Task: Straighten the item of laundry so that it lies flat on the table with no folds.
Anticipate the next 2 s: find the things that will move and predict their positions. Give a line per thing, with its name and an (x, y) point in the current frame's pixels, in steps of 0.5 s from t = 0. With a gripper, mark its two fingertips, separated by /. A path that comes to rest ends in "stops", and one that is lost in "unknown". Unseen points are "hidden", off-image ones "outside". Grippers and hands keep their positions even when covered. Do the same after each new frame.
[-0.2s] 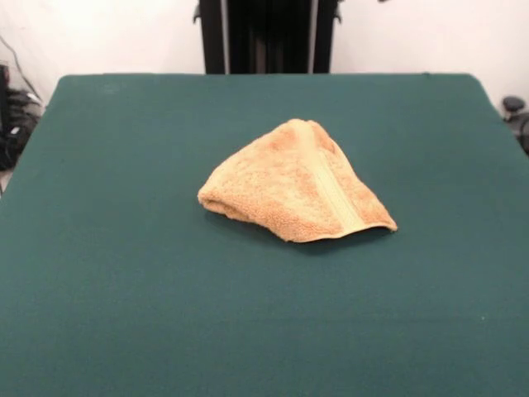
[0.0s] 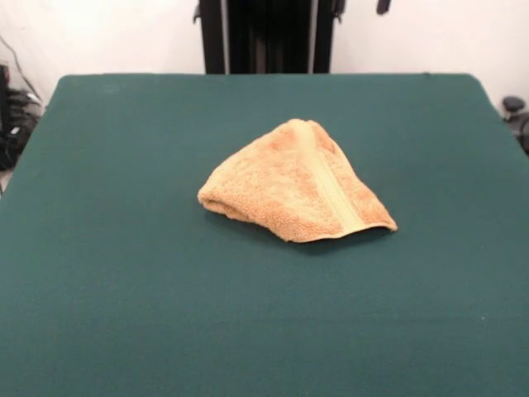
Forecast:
gripper: (384, 25)/(352, 24) (371, 83)/(340, 82) (352, 155)/(322, 154) (342, 187)/(313, 186) (341, 192)/(312, 191)

